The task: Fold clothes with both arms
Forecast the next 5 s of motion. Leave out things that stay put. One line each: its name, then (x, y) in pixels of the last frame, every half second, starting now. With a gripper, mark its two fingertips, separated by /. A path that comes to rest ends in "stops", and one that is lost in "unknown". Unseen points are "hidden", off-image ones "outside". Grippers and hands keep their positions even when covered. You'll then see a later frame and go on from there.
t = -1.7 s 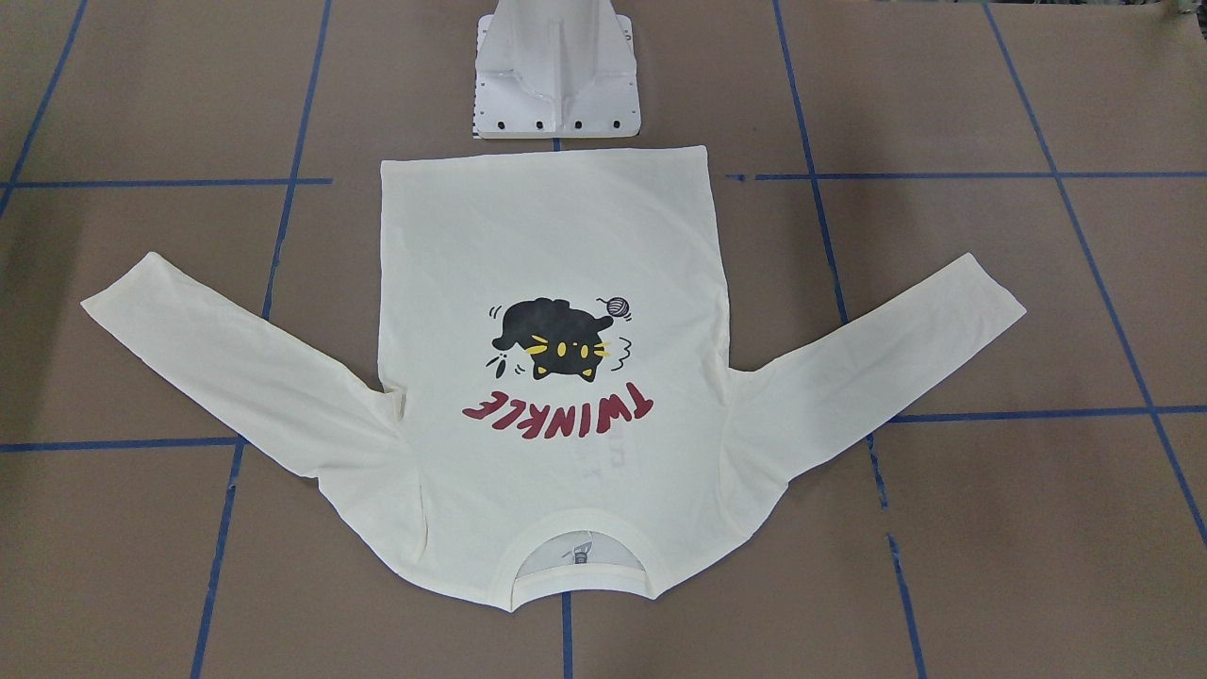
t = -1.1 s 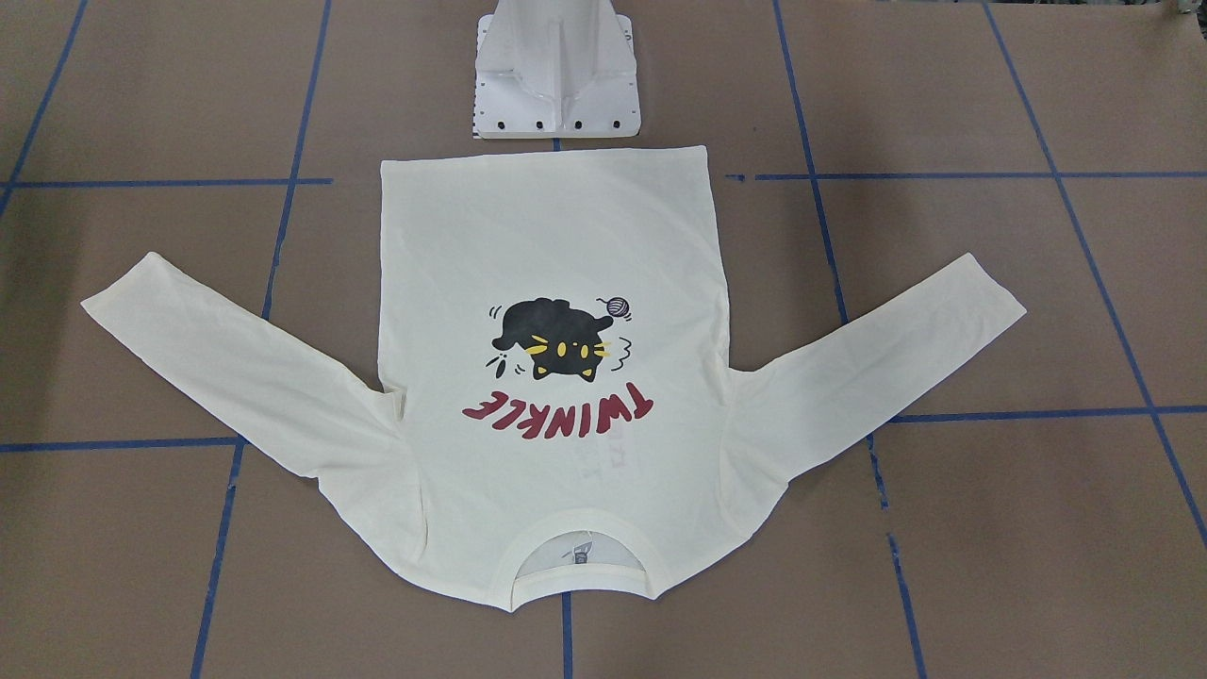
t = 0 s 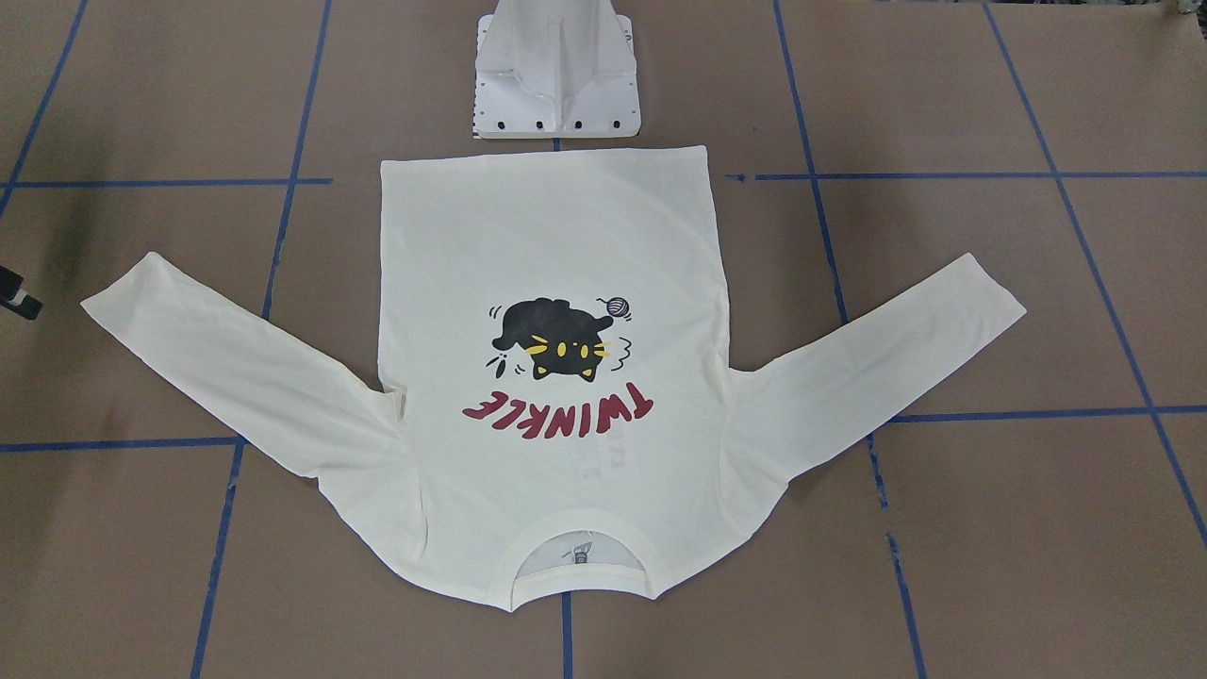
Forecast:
white cat-print long-sleeve shirt: (554, 373) (554, 373) (554, 373) (554, 373) (554, 373) (554, 373) (561, 374) (569, 375) (582, 375) (597, 375) (604, 375)
robot's right gripper: (31, 316)/outside (123, 302)/(58, 305) (164, 278)/(100, 284) (158, 283)/(93, 287) (155, 289)/(94, 292) (141, 292)/(122, 293) (138, 291)/(136, 292) (187, 317)/(185, 317) (306, 383)/(304, 383) (423, 430)/(421, 430) (559, 422)/(557, 423)

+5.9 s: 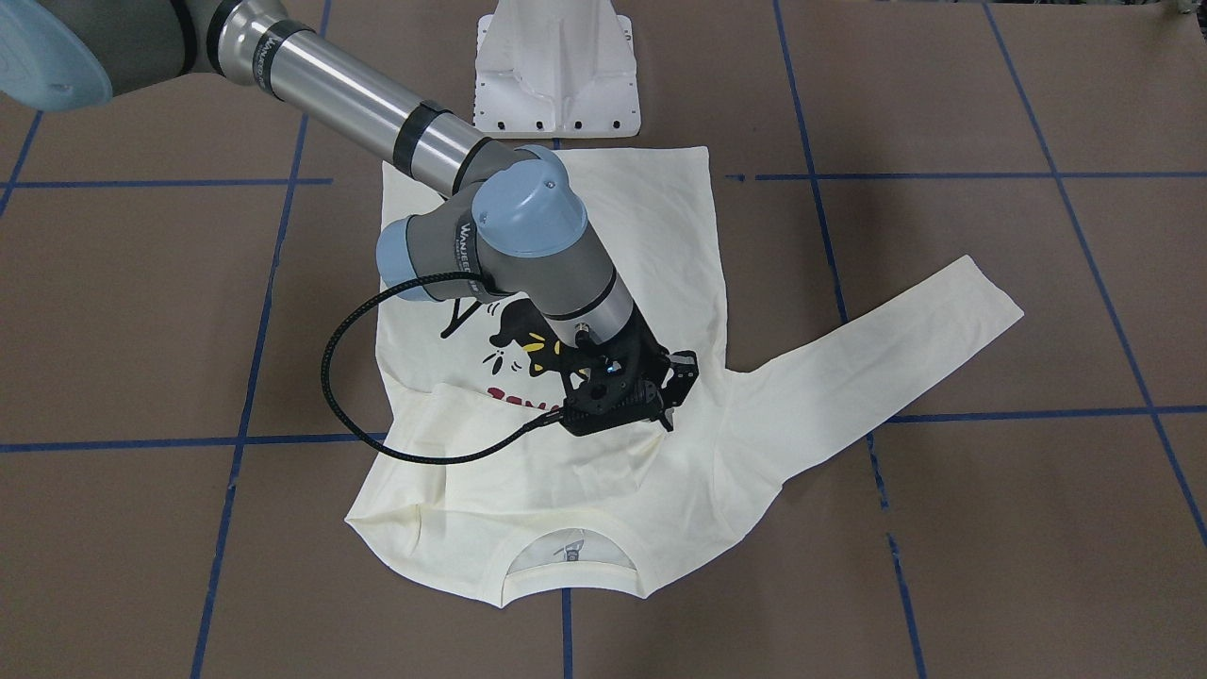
robot's left gripper: outside outside outside outside outside outside/(1164, 283) (1103, 269)/(1055, 279) (1017, 275)/(974, 294) (1013, 276)/(969, 296) (1014, 278)/(972, 297) (1003, 285)/(977, 297)
robot's right gripper: (666, 428)/(664, 428) (688, 416)/(686, 417) (701, 414)/(699, 414) (732, 403)/(694, 413) (733, 397)/(663, 410) (637, 390)/(561, 389) (437, 378)/(354, 378) (291, 379)/(204, 384) (256, 376)/(168, 382) stops

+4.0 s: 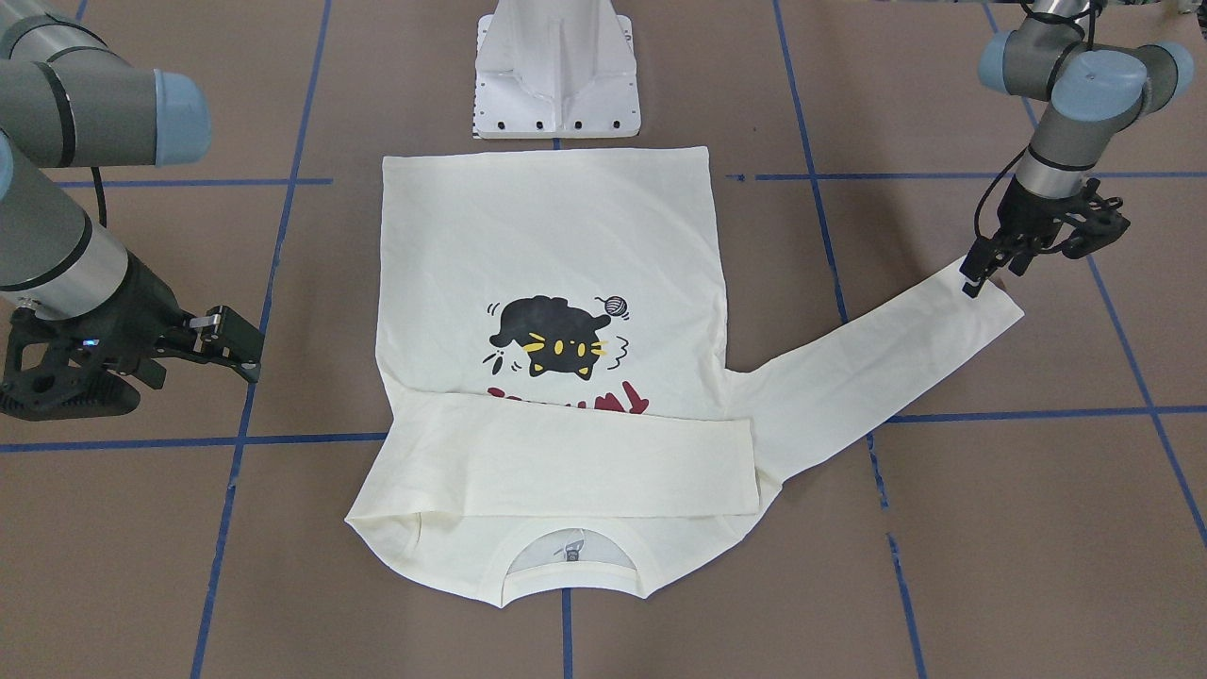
white cat-print long-sleeve shirt: (605, 375) (605, 375) (605, 375) (605, 375) (607, 374) (611, 371) (615, 367) (609, 369) (598, 373) (586, 377) (580, 377)
robot's left gripper: (1013, 276)/(970, 296) (1013, 278)/(972, 297) (1003, 285)/(977, 297) (991, 292)/(985, 294) (983, 290)/(982, 290) (997, 264)/(995, 264) (1012, 231)/(1011, 232) (960, 220)/(958, 220) (862, 248)/(860, 248) (763, 296)/(761, 297) (616, 386)/(613, 387)
robot's right gripper: (256, 376)/(168, 382) (255, 372)/(167, 379) (255, 371)/(167, 378) (255, 371)/(167, 377) (254, 367)/(166, 373) (248, 358)/(161, 364) (247, 358)/(161, 364) (237, 355)/(151, 361) (186, 347)/(101, 349) (105, 345)/(15, 348) (79, 342)/outside

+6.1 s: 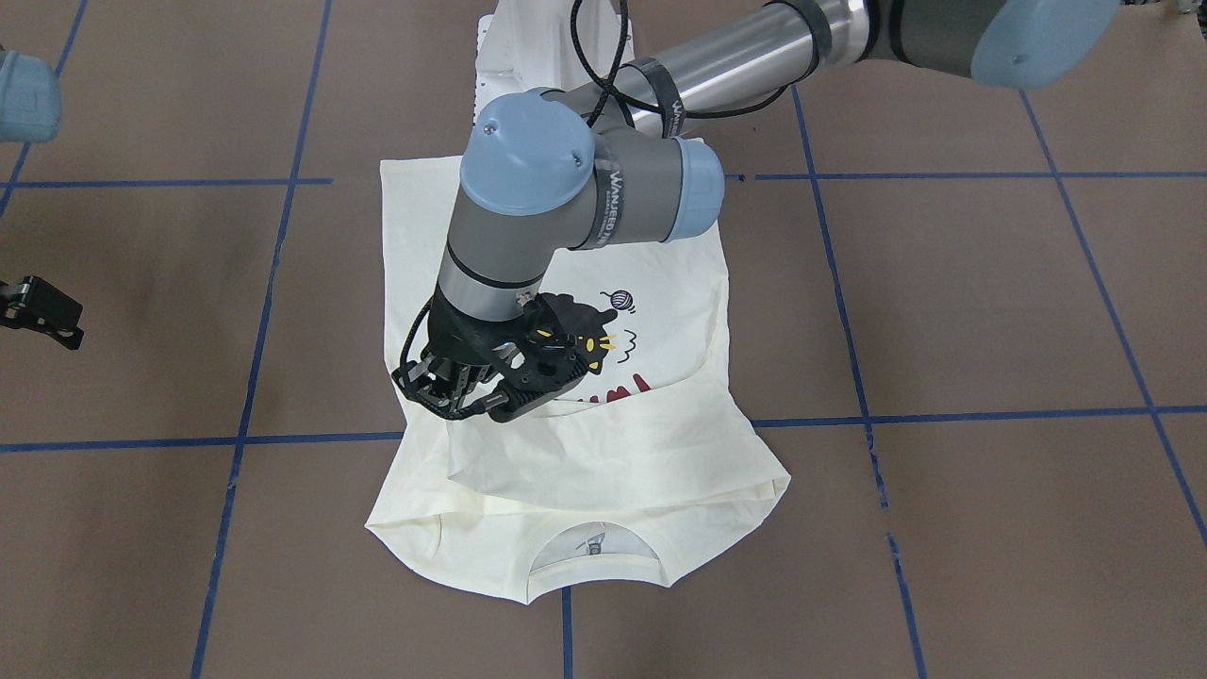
robot's left gripper: (447, 410)/(445, 411) (419, 416)/(383, 431) (442, 399)/(366, 418) (546, 364)/(473, 374) (701, 291)/(631, 285) (764, 242)/(693, 232) (765, 219)/(693, 208) stops
robot's right gripper: (76, 343)/outside (77, 343)/outside (83, 341)/outside (165, 306)/(83, 305) (322, 260)/(253, 254) (413, 207)/(354, 198) (417, 174)/(361, 165) (419, 174)/(363, 164) (414, 179)/(362, 169) (412, 180)/(368, 172) (410, 176)/(379, 170)

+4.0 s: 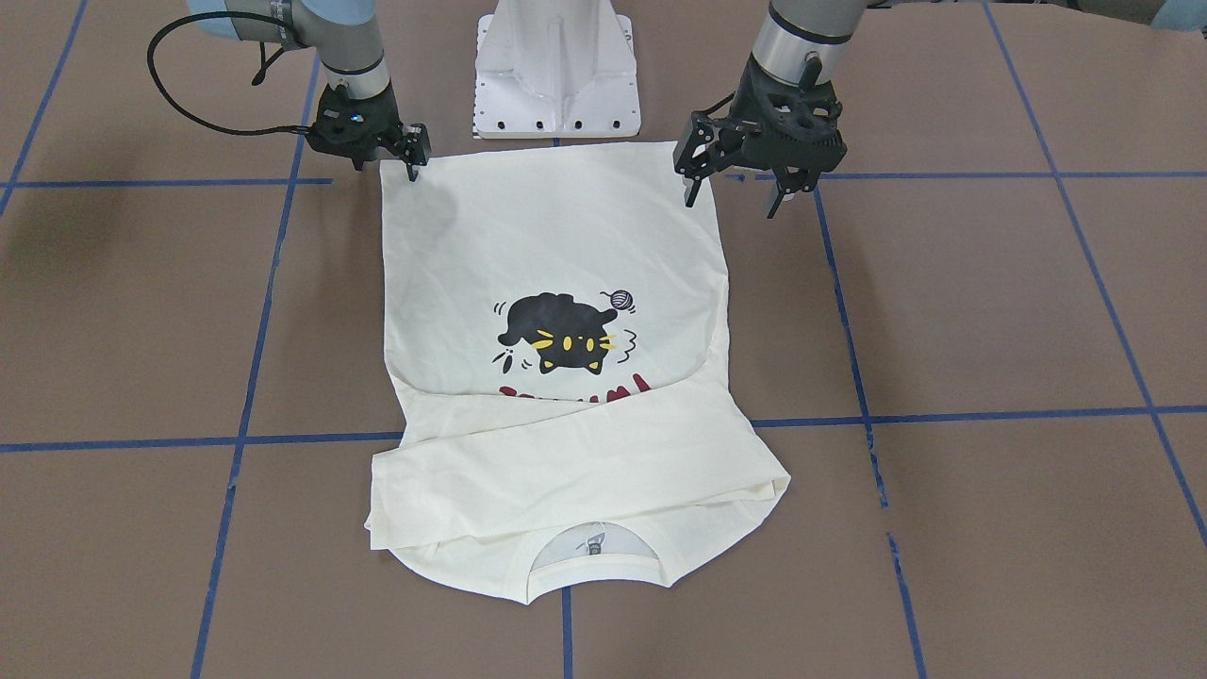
robot's left gripper: (763, 216)/(691, 205) (763, 216)/(690, 205) (764, 216)/(692, 206) (763, 216)/(690, 206) (729, 191)/(663, 191) (683, 134)/(631, 146) (705, 127)/(657, 144) (715, 137)/(668, 156) (713, 142)/(670, 159) (701, 149)/(679, 158) (691, 150)/(682, 154)
robot's right gripper: (414, 179)/(363, 169) (412, 180)/(368, 172) (410, 176)/(380, 170) (403, 173)/(393, 171) stops

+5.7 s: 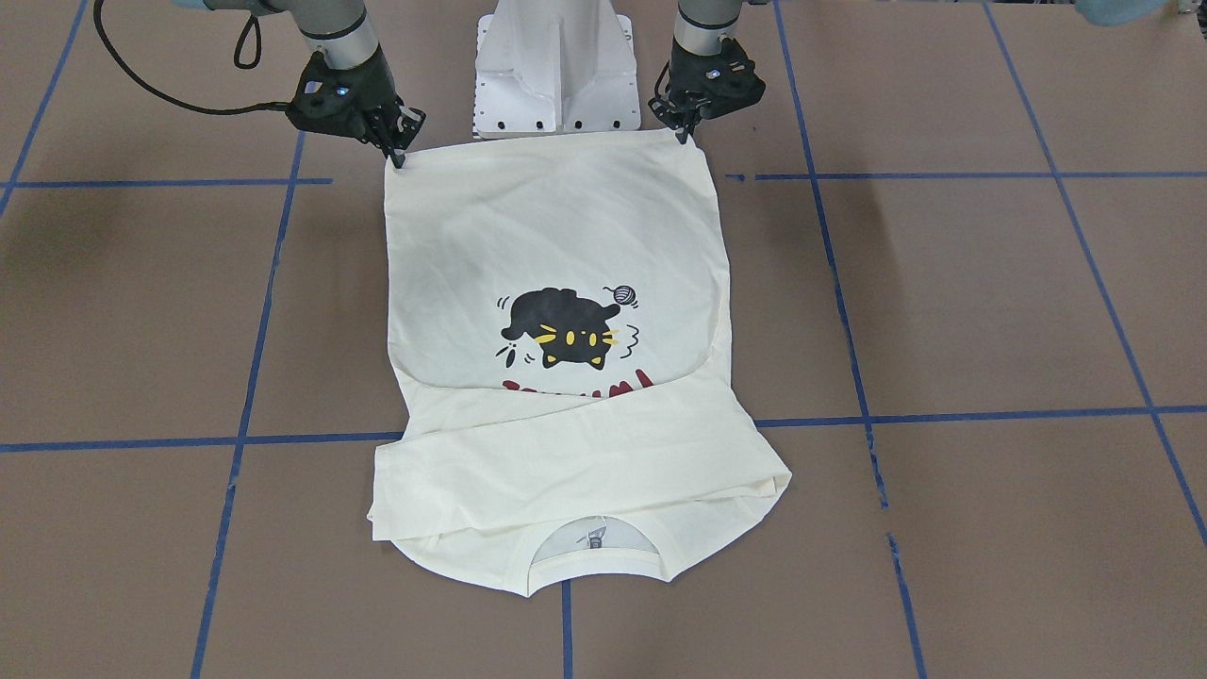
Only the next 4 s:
white cat-print long-sleeve shirt: (568, 366) (561, 332) (554, 298) (553, 297) (554, 306) (558, 342) (561, 367) (562, 373) (564, 379)
robot's left gripper: (684, 143)/(681, 144) (694, 125)/(691, 126) (685, 79)/(683, 79) (681, 66)/(679, 67) (692, 95)/(689, 95) (706, 168)/(704, 169) (744, 241)/(742, 242) (741, 282)/(739, 283) (754, 350)/(752, 351)
robot's right gripper: (401, 167)/(399, 166) (394, 137)/(392, 137) (380, 84)/(379, 84) (384, 74)/(382, 73) (377, 130)/(375, 129) (380, 210)/(379, 210) (383, 281)/(380, 281) (379, 345)/(377, 344) (385, 380)/(383, 379)

